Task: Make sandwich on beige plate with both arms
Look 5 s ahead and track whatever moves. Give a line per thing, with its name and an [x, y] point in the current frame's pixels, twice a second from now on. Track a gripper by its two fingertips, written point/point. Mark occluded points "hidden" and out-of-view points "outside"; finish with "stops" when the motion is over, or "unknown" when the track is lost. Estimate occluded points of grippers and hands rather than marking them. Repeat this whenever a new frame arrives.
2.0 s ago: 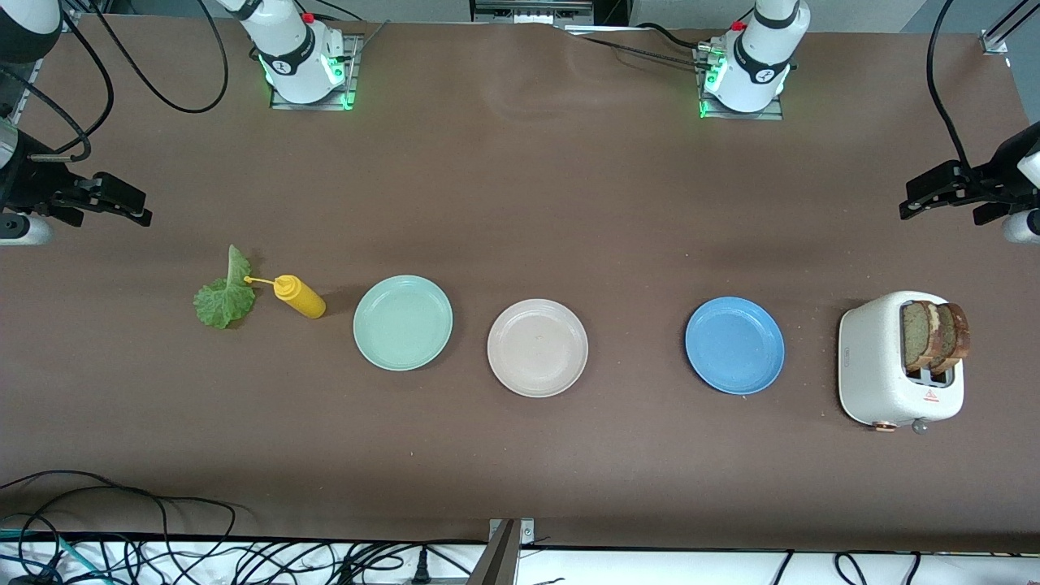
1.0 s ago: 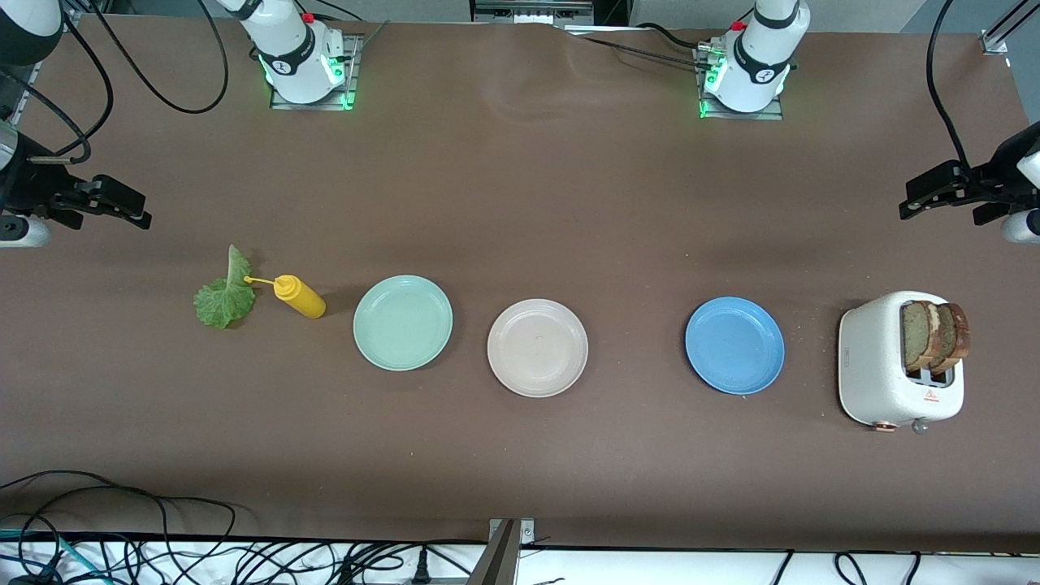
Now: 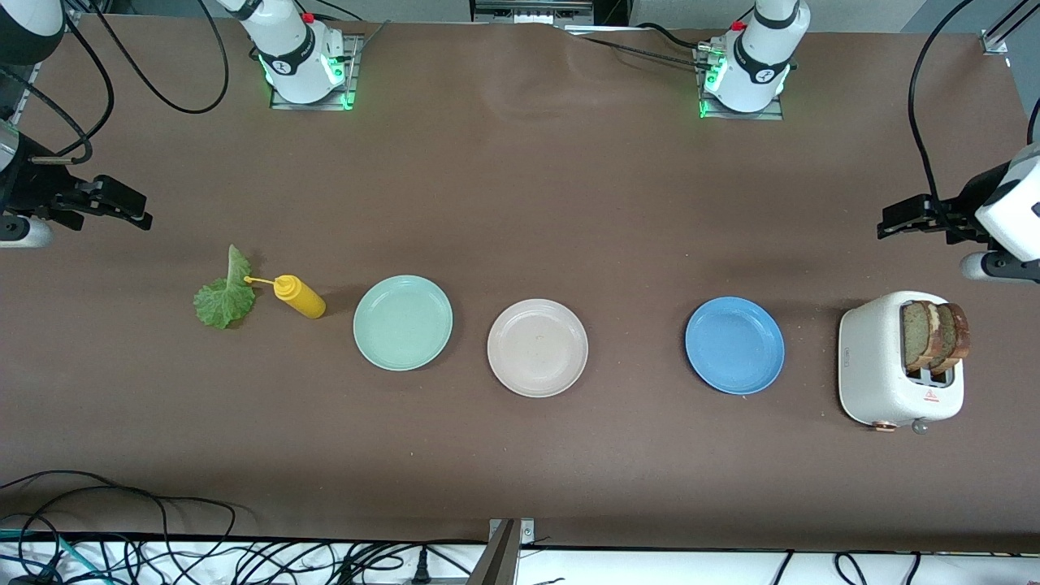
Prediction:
robot's left gripper: [881, 231]/[945, 236] [871, 245]/[932, 249] [877, 254]/[938, 257] [878, 277]/[939, 279] [887, 286]/[949, 288] [873, 276]/[937, 281] [872, 246]/[937, 254] [871, 245]/[936, 253] [871, 245]/[936, 253] [870, 247]/[934, 254] [870, 231]/[937, 241]

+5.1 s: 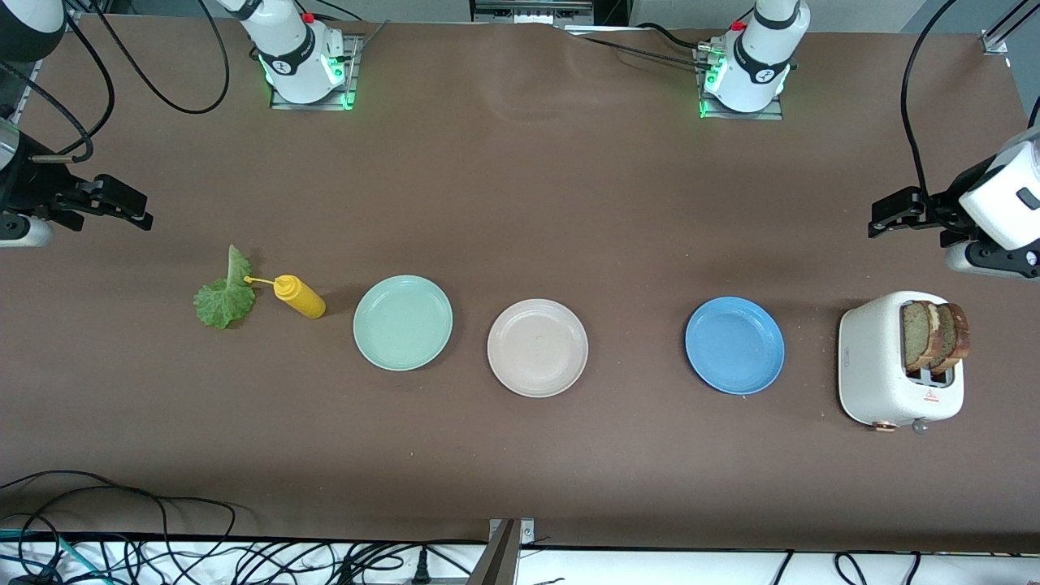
robot's left gripper: [872, 231]/[938, 240] [875, 254]/[938, 261] [894, 288]/[955, 290] [894, 309]/[955, 312] [890, 328]/[950, 333] [895, 333]/[956, 338] [890, 334]/[949, 340] [887, 337]/[946, 342] [894, 339]/[933, 343] [920, 340]/[930, 341] [926, 343]/[932, 343]

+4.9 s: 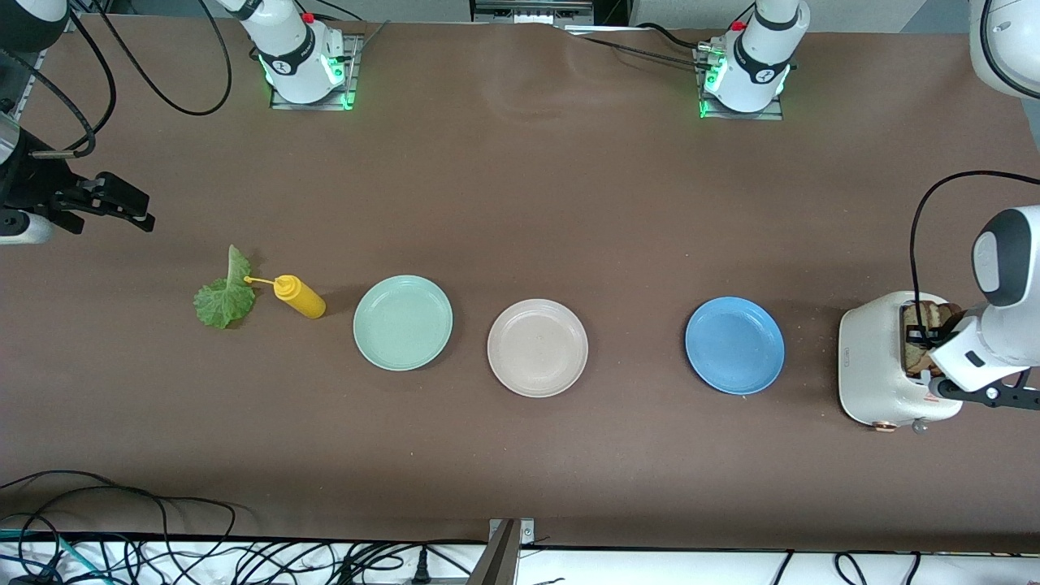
brown bread slice: [920, 336] [930, 335] [930, 327] [861, 324] [787, 318] [732, 310] [649, 302] [588, 303] [552, 319] [544, 334] [543, 344]
robot's left gripper: [923, 342]/[930, 343] [941, 342]/[948, 342] [942, 330]/[949, 331] [877, 325]/[882, 325] [805, 322]/[808, 323] [746, 317]/[749, 317] [668, 314]/[670, 314] [611, 306]/[612, 305] [567, 325]/[568, 323] [569, 344]/[570, 342] [565, 349]/[566, 347]

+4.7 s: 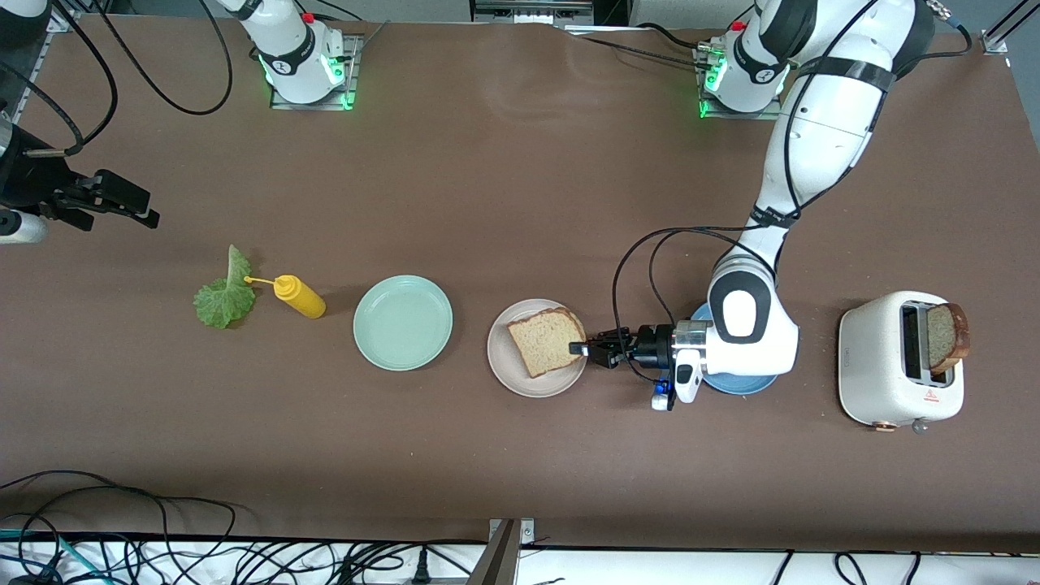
robot's left gripper: [569, 347]/[570, 346] [563, 351]/[568, 346] [568, 359]/[583, 344] [583, 365]/[600, 355] [609, 368]/[634, 365] [652, 367]/[683, 368] [704, 349]/[745, 354] [764, 325]/[815, 332] [811, 295]/[867, 300] [842, 272]/[902, 275] [861, 216]/[926, 220]
robot's right gripper: [92, 224]/[153, 222] [92, 224]/[153, 222] [92, 224]/[153, 222] [92, 224]/[153, 222] [93, 224]/[153, 222] [93, 224]/[153, 222] [93, 224]/[153, 222] [87, 223]/[148, 222] [80, 223]/[140, 222] [79, 225]/[140, 225] [125, 266]/[180, 267]

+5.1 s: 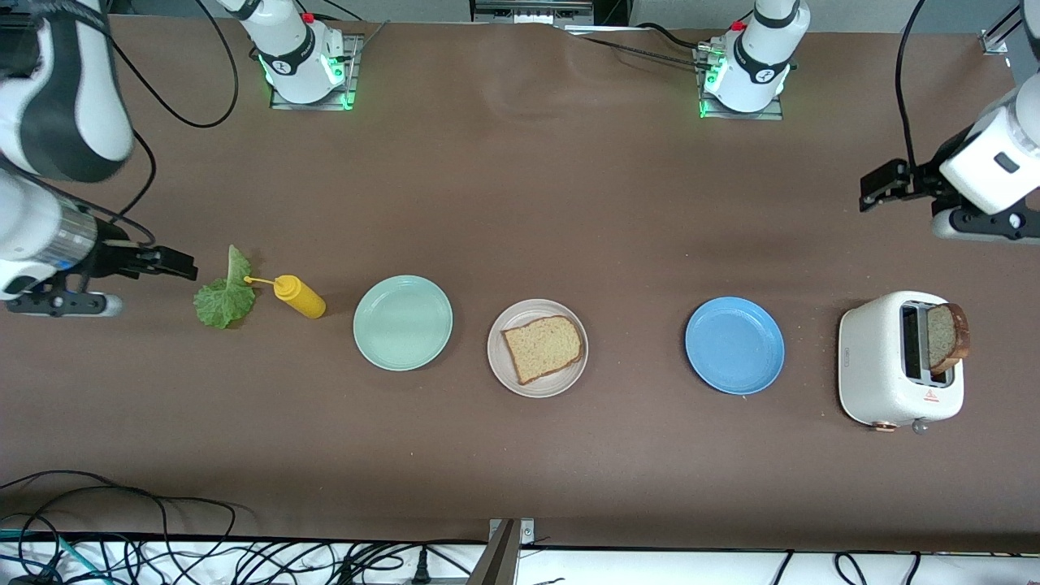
green lettuce leaf: [226, 292] [226, 292] [226, 292] [213, 299] [195, 307] [178, 316] [175, 318] [275, 325] [405, 337] [483, 351] [513, 354]
robot's left gripper: [863, 204]/[930, 209] [868, 179]/[937, 189] [876, 182]/[945, 192] stops
robot's right gripper: [138, 273]/[191, 275] [171, 278]/[218, 280] [189, 276]/[231, 277] [209, 274]/[241, 277] [221, 282]/[224, 282] [192, 296]/[194, 296] [168, 295]/[170, 295] [283, 295]/[285, 296] [440, 320]/[441, 321] [508, 345]/[509, 346] [529, 337]/[536, 351]

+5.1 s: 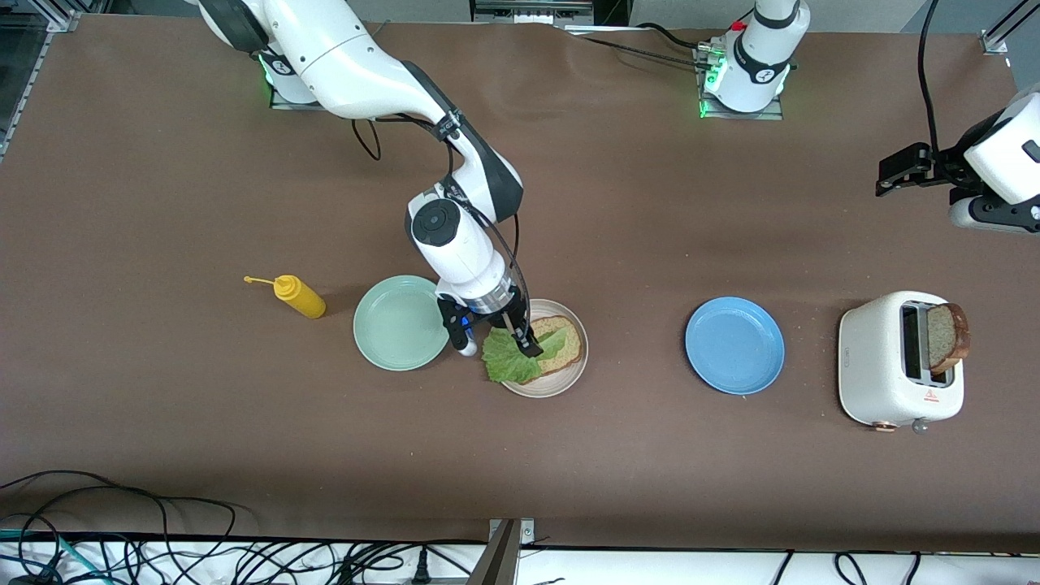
robot's left gripper: [880, 189]/[948, 197] [880, 189]/[948, 197] [881, 192]/[949, 200] [910, 220]/[976, 224] [912, 223]/[977, 228] [906, 223]/[972, 229] stops
robot's right gripper: [528, 334]/[538, 354] [499, 317]/[523, 352] [420, 314]/[460, 341] [315, 303]/[368, 320] [199, 285]/[258, 286] [145, 280]/[197, 267] [149, 282]/[189, 259] [170, 291]/[197, 256] [216, 291]/[230, 249] [248, 287]/[255, 244] [266, 304]/[274, 261]

